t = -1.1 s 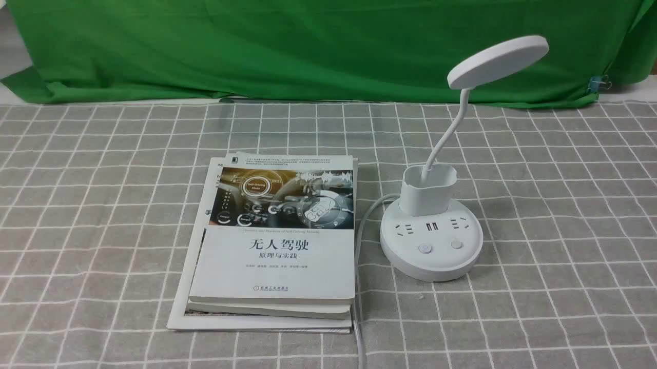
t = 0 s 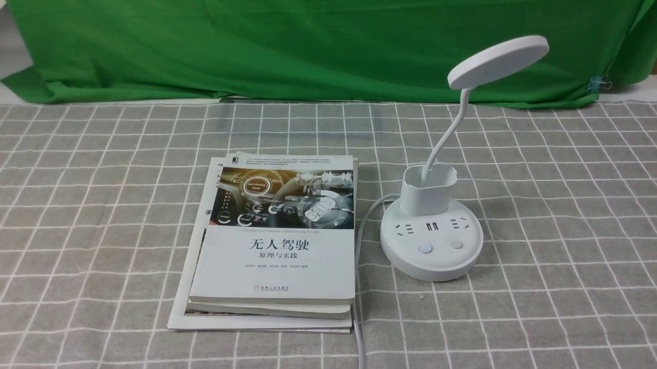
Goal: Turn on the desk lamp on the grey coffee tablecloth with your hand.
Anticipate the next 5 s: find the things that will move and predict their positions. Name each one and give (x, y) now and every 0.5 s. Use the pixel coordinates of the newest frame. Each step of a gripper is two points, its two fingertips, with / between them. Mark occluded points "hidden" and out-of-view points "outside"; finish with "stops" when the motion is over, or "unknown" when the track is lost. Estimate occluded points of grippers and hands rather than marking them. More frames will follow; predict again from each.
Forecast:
robot's right gripper: outside outside (614, 248)/(618, 247) (489, 233)/(491, 232) (458, 234)/(460, 233) (454, 242)/(456, 241) (459, 219)/(461, 218) (515, 254)/(517, 253) (577, 328)/(581, 326) outside outside

